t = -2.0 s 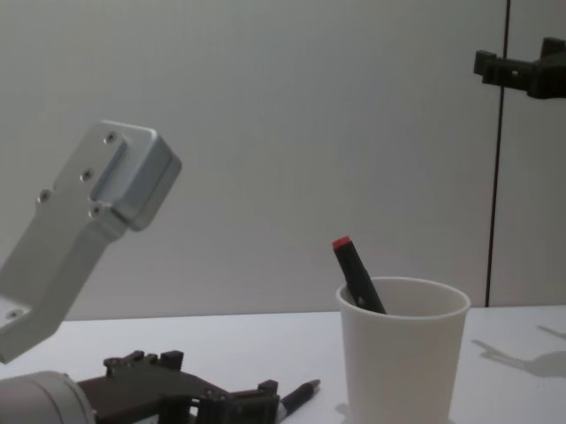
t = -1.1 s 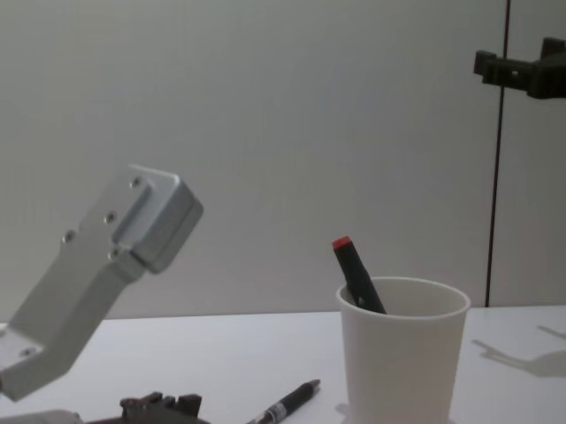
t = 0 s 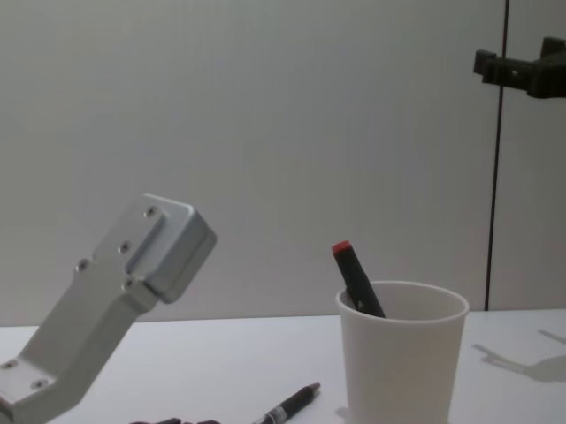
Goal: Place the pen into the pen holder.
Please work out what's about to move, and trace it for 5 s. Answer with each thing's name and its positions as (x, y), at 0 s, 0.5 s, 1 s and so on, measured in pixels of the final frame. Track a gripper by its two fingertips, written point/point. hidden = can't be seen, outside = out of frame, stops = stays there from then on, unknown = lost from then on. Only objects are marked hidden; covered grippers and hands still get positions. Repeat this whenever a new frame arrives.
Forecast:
black ballpoint pen: (267, 417) (268, 419) (268, 419) (267, 419) (270, 419) (275, 420) (279, 420) (278, 420) (260, 390) (243, 281) (233, 140)
left gripper: (211, 422)/(272, 422) (218, 422)/(262, 422) (223, 422)/(255, 422) (225, 422)/(253, 422) (226, 422)/(252, 422) (226, 422)/(252, 422) (226, 422)/(252, 422) (225, 422)/(251, 422) (216, 398)/(242, 401) (205, 295)/(231, 300) (194, 158)/(222, 161)

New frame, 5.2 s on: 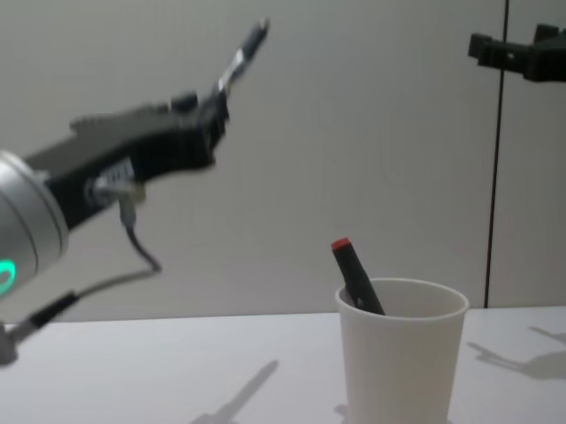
black ballpoint pen: (227, 80) hidden hidden hidden (291, 4) (300, 47) (299, 72) (291, 85) (280, 71) (288, 58) (292, 49)
left gripper: (189, 101)/(218, 103) (184, 0)/(214, 0) (194, 0)/(225, 0) (215, 3)/(246, 4) (244, 17)/(275, 23) (255, 64)/(285, 75) (253, 91)/(281, 103) (245, 105)/(272, 117) (235, 91)/(263, 103) (243, 79)/(272, 90) (246, 70)/(277, 81)
right gripper: (475, 45)/(542, 34) (456, 7)/(516, 0) (440, 0)/(486, 0) (405, 0)/(440, 0) (351, 0)/(384, 0) (326, 0)/(358, 0) (367, 0)/(385, 0) (423, 0)/(425, 0) (474, 25)/(458, 2) (491, 67)/(465, 8) (471, 69)/(454, 8)

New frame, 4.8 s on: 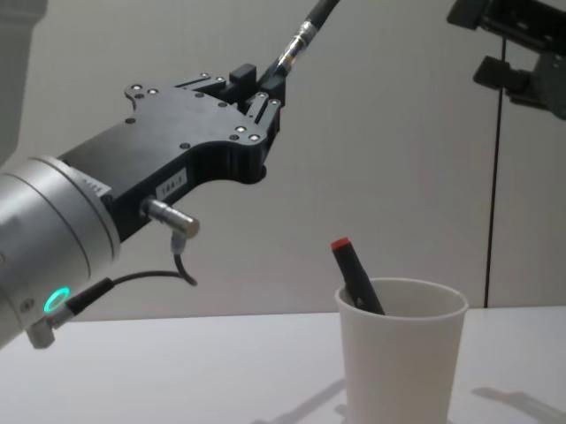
black ballpoint pen: (292, 52) (293, 45) (292, 44) (291, 45) (287, 44) (284, 43) (282, 42) (284, 42) (284, 40) (285, 35) (296, 23)
left gripper: (247, 72)/(277, 83) (246, 66)/(276, 77) (245, 66)/(275, 77) (244, 67)/(274, 78) (239, 67)/(270, 79) (235, 67)/(267, 79) (233, 66)/(265, 78) (233, 66)/(265, 77) (231, 65)/(269, 78) (218, 60)/(287, 86) (196, 54)/(309, 94)
right gripper: (484, 72)/(460, 12) (451, 66)/(445, 2) (400, 62)/(406, 0) (344, 58)/(360, 0) (298, 60)/(318, 0) (281, 60)/(302, 0) (268, 37)/(282, 0) (269, 29)/(273, 0) (269, 25)/(269, 0) (270, 22)/(270, 0) (282, 8)/(283, 0)

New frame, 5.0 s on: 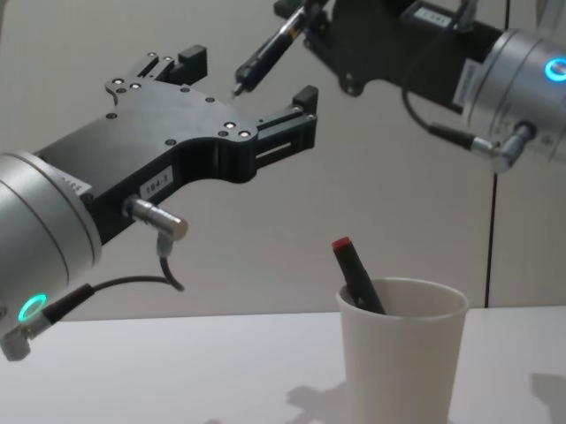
black ballpoint pen: (296, 23) (368, 32) (441, 86) (490, 181) (497, 179) (496, 92) (466, 122) (428, 154) (401, 165) (374, 282) (369, 314)
right gripper: (282, 8)/(283, 0) (353, 11)/(350, 0) (424, 58)/(418, 47) (470, 148)/(463, 138) (476, 145)/(469, 134) (480, 58)/(473, 44) (446, 90)/(438, 79) (405, 123)/(398, 113) (377, 134)/(370, 123) (371, 144)/(348, 120) (382, 126)/(344, 87)

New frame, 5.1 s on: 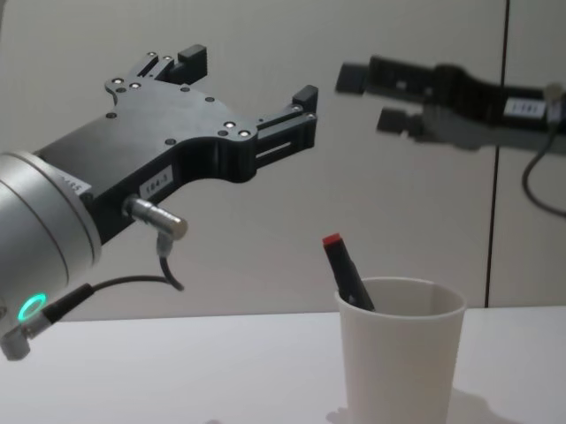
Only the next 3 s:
left gripper: (196, 54)/(309, 94) (196, 54)/(309, 94) (196, 54)/(309, 94) (201, 73)/(308, 110) (200, 133)/(294, 164) (200, 182)/(283, 208) (198, 185)/(281, 210)
right gripper: (385, 121)/(344, 79) (448, 53)/(405, 11) (534, 0)/(495, 0) (564, 16)/(546, 3) (560, 81)/(511, 73) (557, 145)/(484, 144) (564, 207)/(487, 217)

